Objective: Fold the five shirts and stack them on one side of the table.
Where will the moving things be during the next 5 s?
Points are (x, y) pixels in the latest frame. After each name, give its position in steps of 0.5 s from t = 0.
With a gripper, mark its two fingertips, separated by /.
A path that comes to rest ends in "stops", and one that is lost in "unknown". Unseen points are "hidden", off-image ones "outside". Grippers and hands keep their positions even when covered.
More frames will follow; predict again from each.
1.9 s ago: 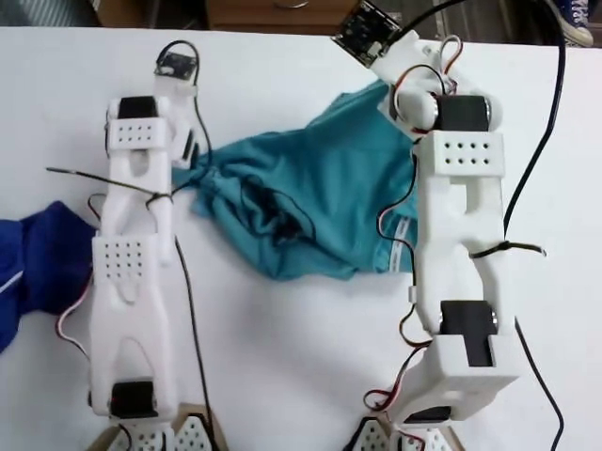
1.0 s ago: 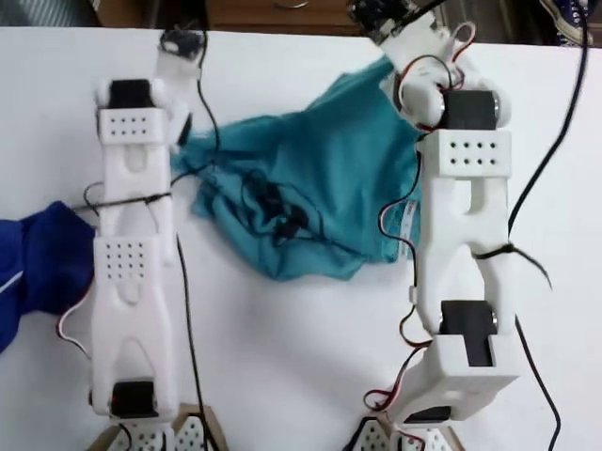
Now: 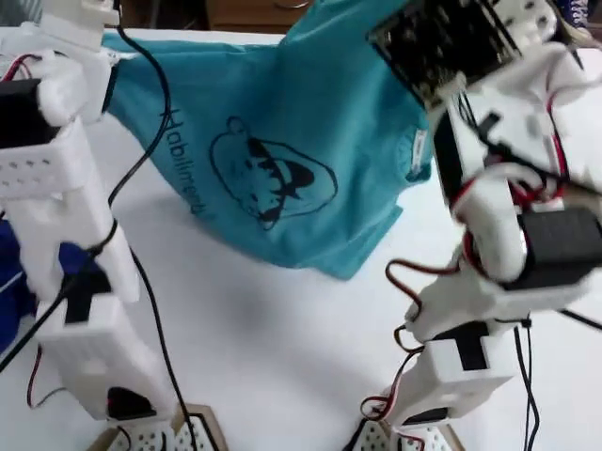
teal printed T-shirt: (287, 130) (289, 127) (286, 148) (294, 178) (314, 210) (325, 240) (307, 247) (293, 222) (293, 224) (293, 227) (293, 229)
left gripper: (94, 50)/(102, 52) (70, 96)/(77, 98) (44, 112)/(52, 114) (21, 136)/(29, 137) (9, 169)/(17, 171) (1, 195)/(8, 197) (19, 190)/(26, 191) (85, 163)/(92, 164) (133, 144)/(140, 146) (142, 139)/(150, 141) (145, 138)/(153, 140)
right gripper: (423, 0)/(436, 0) (456, 0)/(472, 0) (486, 0)/(502, 0) (518, 39)/(533, 36) (558, 103)/(571, 96) (581, 148)/(593, 136) (523, 109)/(538, 95) (448, 71)/(460, 57) (402, 53)/(412, 43) (385, 68)/(394, 60) (383, 85)/(391, 78)

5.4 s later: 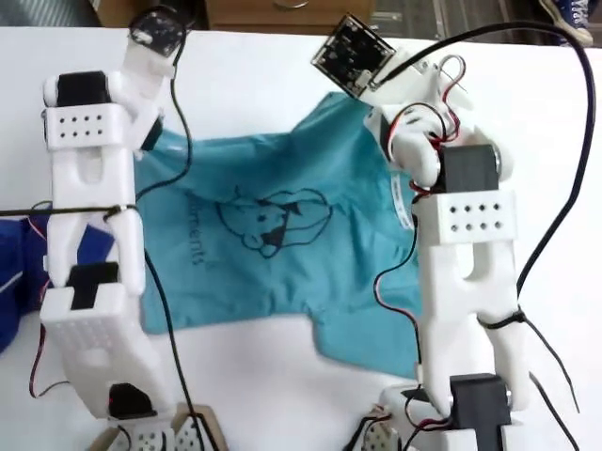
teal printed T-shirt: (293, 231) (295, 242) (296, 254) (295, 261) (294, 267) (293, 274) (293, 274) (294, 271) (295, 257) (296, 243) (296, 238)
left gripper: (147, 137)/(154, 140) (140, 164)/(147, 167) (134, 192)/(140, 195) (133, 216)/(140, 219) (132, 240)/(139, 243) (132, 264)/(138, 267) (130, 254)/(137, 257) (129, 241)/(136, 244) (133, 214)/(139, 217) (136, 187)/(142, 190) (137, 180)/(143, 183)
right gripper: (385, 100)/(392, 94) (389, 120)/(397, 115) (394, 141)/(402, 135) (394, 178)/(402, 173) (395, 215)/(402, 210) (395, 253)/(403, 247) (390, 233)/(398, 228) (387, 210)/(394, 204) (386, 168)/(394, 163) (386, 127)/(393, 122) (388, 108)/(396, 102)

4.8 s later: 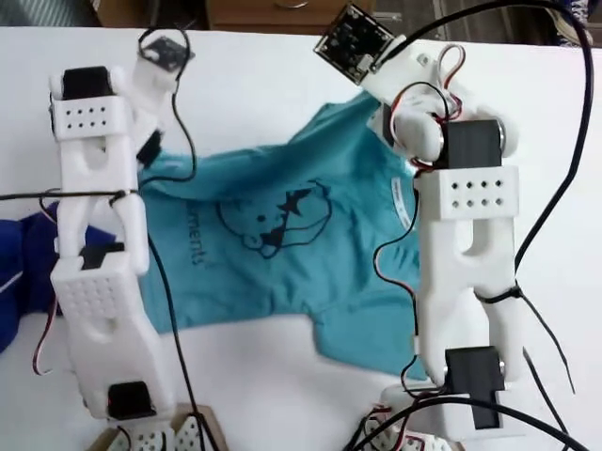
teal printed T-shirt: (296, 235) (296, 244) (296, 253) (296, 258) (296, 263) stops
left gripper: (137, 171)/(144, 174) (136, 193)/(142, 196) (134, 215)/(140, 217) (135, 232)/(141, 234) (136, 247)/(142, 250) (139, 264)/(145, 266) (142, 280)/(149, 283) (146, 297)/(152, 300) (147, 310)/(153, 313) (147, 312)/(154, 315) (147, 315)/(163, 329)
right gripper: (386, 102)/(393, 97) (392, 117)/(399, 111) (398, 131)/(405, 125) (401, 158)/(409, 153) (404, 190)/(412, 184) (406, 214)/(414, 208) (408, 233)/(416, 228) (410, 253)/(418, 247) (411, 258)/(419, 253) (407, 278)/(414, 273) (404, 293)/(421, 279)

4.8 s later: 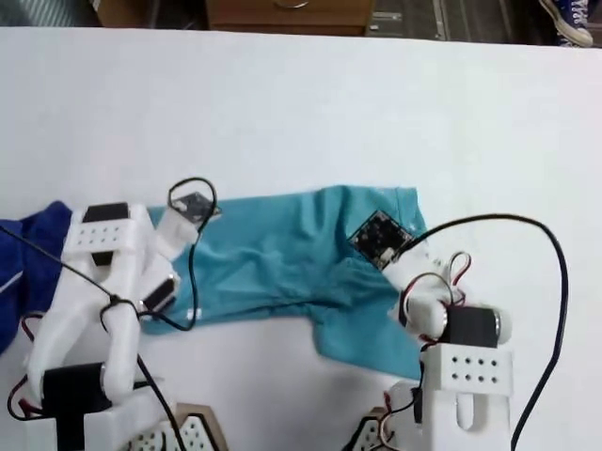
left gripper: (148, 314)/(154, 317) (146, 316)/(177, 348) (142, 313)/(175, 345) (141, 257)/(171, 278) (159, 229)/(188, 250) (161, 228)/(190, 247) (149, 227)/(180, 246) (138, 226)/(170, 245) (132, 274)/(165, 296) (147, 288)/(177, 308) (144, 297)/(174, 316)
right gripper: (404, 290)/(412, 285) (404, 297)/(435, 270) (422, 283)/(466, 231) (412, 252)/(453, 209) (390, 222)/(422, 192) (385, 208)/(413, 184) (394, 204)/(420, 181) (402, 200)/(427, 179) (406, 200)/(431, 179) (411, 203)/(435, 181) (411, 203)/(435, 181)

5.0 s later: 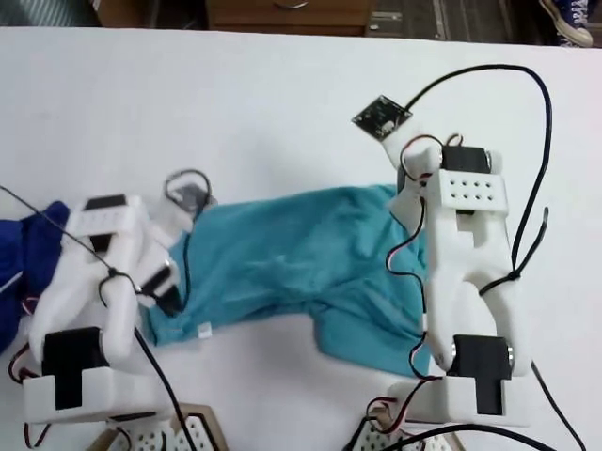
left gripper: (144, 297)/(174, 316) (130, 239)/(156, 251) (126, 219)/(152, 228) (114, 208)/(141, 217) (104, 179)/(133, 188) (109, 177)/(137, 186) (109, 177)/(137, 186) (110, 178)/(138, 188) (110, 179)/(138, 189) stops
right gripper: (411, 203)/(435, 181) (411, 204)/(435, 182) (405, 242)/(431, 221) (396, 304)/(423, 283) (386, 313)/(415, 294) (365, 322)/(389, 298) (358, 326)/(387, 291) (354, 333)/(380, 301) (350, 340)/(373, 311) (346, 348)/(366, 320) (356, 334)/(382, 300)

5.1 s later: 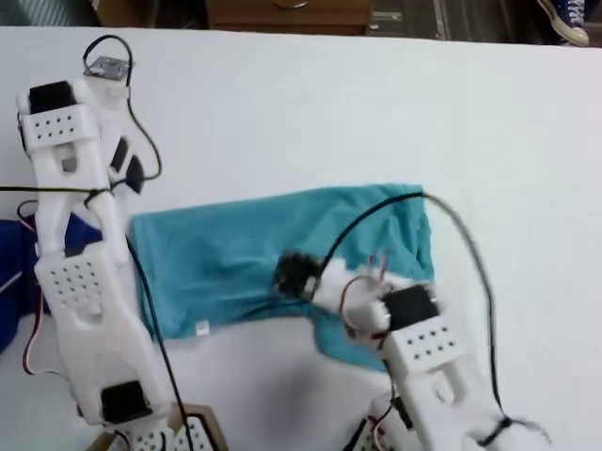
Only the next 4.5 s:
right gripper: (357, 331)/(386, 296) (352, 327)/(377, 293) (346, 323)/(369, 291) (340, 319)/(360, 288) (341, 323)/(361, 292) (342, 327)/(362, 295) (343, 332)/(363, 299) (363, 334)/(376, 314) (345, 343)/(350, 336) (349, 293)/(354, 288)

